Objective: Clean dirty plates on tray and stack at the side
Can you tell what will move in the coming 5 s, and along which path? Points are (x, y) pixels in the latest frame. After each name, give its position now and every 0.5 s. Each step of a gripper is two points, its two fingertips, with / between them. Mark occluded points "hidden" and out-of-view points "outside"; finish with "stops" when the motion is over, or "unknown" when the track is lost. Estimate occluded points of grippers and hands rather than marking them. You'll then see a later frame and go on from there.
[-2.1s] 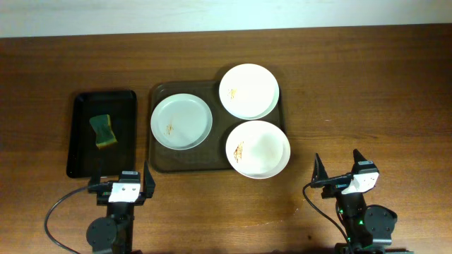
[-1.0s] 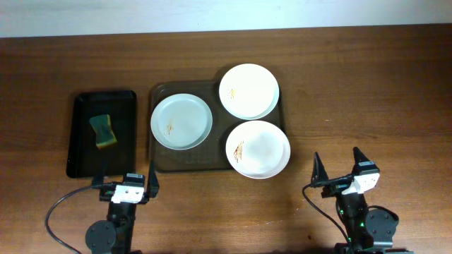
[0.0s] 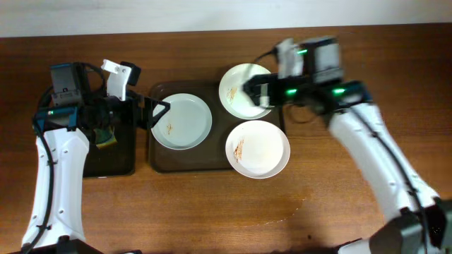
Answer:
pale blue plate: (182, 121) (182, 121) (181, 126) (180, 133) (188, 129) (193, 123) (190, 123) (181, 129) (185, 125) (199, 112) (200, 105)
green and yellow sponge: (103, 131) (103, 131) (104, 133) (106, 135) (148, 128) (176, 122) (177, 122) (185, 125) (176, 121) (113, 102) (112, 101)
robot's left gripper: (141, 99)/(167, 105) (82, 123)/(116, 107) (91, 128)/(121, 113) (101, 137)/(109, 133) (155, 110)/(155, 110) (196, 131)/(196, 131) (195, 123)/(195, 123) (163, 132)/(163, 132) (189, 116)/(189, 116) (115, 102)/(115, 102) (113, 101)/(113, 101)
robot's right gripper: (239, 90)/(267, 86) (202, 112)/(213, 111) (210, 134)/(210, 134) (210, 134)/(210, 134) (220, 125)/(220, 125) (223, 120)/(223, 120) (219, 121)/(219, 121) (208, 126)/(208, 126) (212, 127)/(212, 127) (215, 105)/(216, 105) (209, 94)/(209, 94)

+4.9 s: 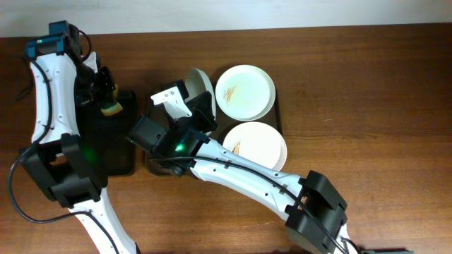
pale blue plate: (201, 101) (199, 119) (197, 138) (284, 115) (346, 98) (337, 106) (331, 113) stops
pinkish white plate: (255, 151) (259, 149) (262, 146) (263, 146) (263, 146) (263, 146) (249, 146) (192, 143) (192, 140) (191, 136) (190, 131)
green and yellow sponge: (112, 102) (111, 100) (111, 99) (111, 98) (111, 104) (110, 118) (110, 129) (111, 129) (113, 130) (128, 130) (150, 128)
robot's left gripper: (113, 101)/(113, 101) (113, 99)/(113, 99) (113, 98)/(113, 98) (112, 97)/(112, 97) (109, 98)/(109, 98) (113, 129)/(113, 129) (112, 127)/(112, 127) (113, 127)/(113, 127) (114, 123)/(114, 123) (152, 105)/(152, 105) (179, 139)/(179, 139)
robot's right gripper: (208, 94)/(208, 94) (241, 94)/(258, 93) (227, 137)/(227, 137) (277, 75)/(277, 75) (371, 116)/(371, 116) (319, 106)/(343, 116) (289, 149)/(290, 149) (218, 144)/(228, 146) (222, 137)/(222, 137) (226, 128)/(227, 128) (222, 132)/(222, 132)

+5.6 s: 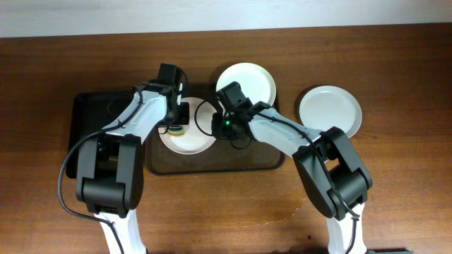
pinkish white plate: (189, 126) (187, 134) (187, 138) (189, 124) (187, 130) (184, 140) (182, 141) (188, 135) (216, 126) (224, 114) (231, 104)
green and yellow sponge: (177, 126) (173, 140) (172, 147) (178, 122) (181, 128) (179, 140) (160, 136) (155, 112) (160, 120) stops
robot's left gripper: (177, 123)/(177, 123) (177, 135)/(177, 135) (174, 155)/(174, 155) (174, 116)/(174, 116) (173, 112)/(173, 112) (191, 126)/(191, 126) (168, 144)/(168, 144) (153, 109)/(156, 108) (153, 108)/(156, 107) (148, 108)/(156, 106) (161, 119)/(169, 117)
robot's right gripper: (215, 132)/(220, 132) (216, 132)/(217, 132) (215, 134)/(215, 134) (217, 132)/(217, 132) (216, 132)/(216, 132) (215, 134)/(215, 134) (212, 136)/(212, 136) (210, 134)/(212, 134) (245, 120)/(246, 120) (248, 102)/(248, 102) (272, 97)/(272, 97)

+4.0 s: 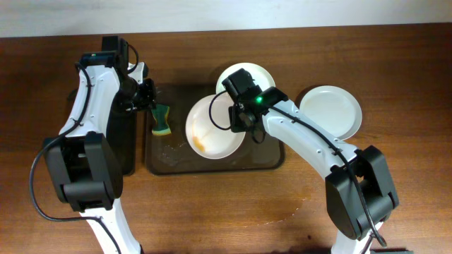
pinkish white plate: (216, 126) (224, 114) (231, 104) (252, 105) (327, 107) stops
cream white plate: (246, 90) (246, 90) (246, 90) (246, 90) (246, 90) (246, 90) (224, 120) (209, 126) (199, 122) (198, 117) (195, 123)
green and yellow sponge: (160, 120) (161, 121) (161, 122) (157, 121) (138, 109) (138, 109) (142, 107) (161, 114) (184, 120) (184, 112) (184, 119)
robot's left gripper: (153, 108)/(156, 107) (148, 108)/(156, 106) (161, 119)/(169, 117) (160, 124)/(160, 124) (137, 104)/(137, 104) (137, 103)/(137, 103) (137, 102)/(137, 102) (174, 103)/(174, 103) (189, 138)/(189, 138) (186, 127)/(186, 127) (181, 119)/(181, 119)
robot's right gripper: (245, 120)/(246, 120) (248, 102)/(248, 102) (272, 97)/(272, 97) (308, 90)/(308, 90) (348, 111)/(369, 121) (267, 101)/(275, 103) (242, 129)/(257, 129) (232, 125)/(232, 125) (227, 124)/(227, 124) stops

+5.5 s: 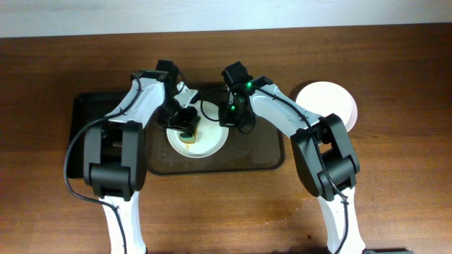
cream white plate: (198, 129) (195, 124) (195, 125) (200, 122) (238, 99) (288, 92) (317, 98) (326, 107) stops
green and yellow sponge: (189, 132) (181, 119) (184, 110) (168, 98) (168, 105) (169, 106) (144, 113) (110, 125) (107, 130) stops
robot's left gripper: (194, 132)/(194, 132) (171, 129)/(171, 129) (178, 92)/(178, 92) (170, 92)/(170, 92) (171, 104)/(171, 104) (171, 103)/(171, 103) (139, 104)/(139, 104) (108, 127)/(108, 127) (93, 83)/(128, 71) (100, 81)/(135, 70) (100, 81)/(136, 70)
robot's right gripper: (225, 125)/(225, 125) (221, 127)/(221, 127) (224, 125)/(225, 125) (230, 128)/(231, 128) (263, 92)/(263, 92) (289, 93)/(290, 93) (361, 112)/(361, 112) (352, 91)/(387, 105) (371, 88)/(417, 102) (354, 91)/(400, 94) (320, 149)/(359, 143)

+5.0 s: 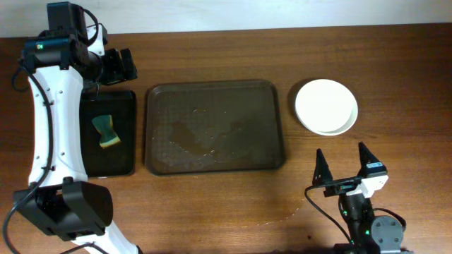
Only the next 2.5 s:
robot's left gripper: (100, 81)/(136, 70) (100, 81)/(136, 70) (76, 74)/(124, 76) (119, 157)/(159, 164) stops
robot's right gripper: (320, 149)/(359, 143) (315, 154)/(351, 151) stops

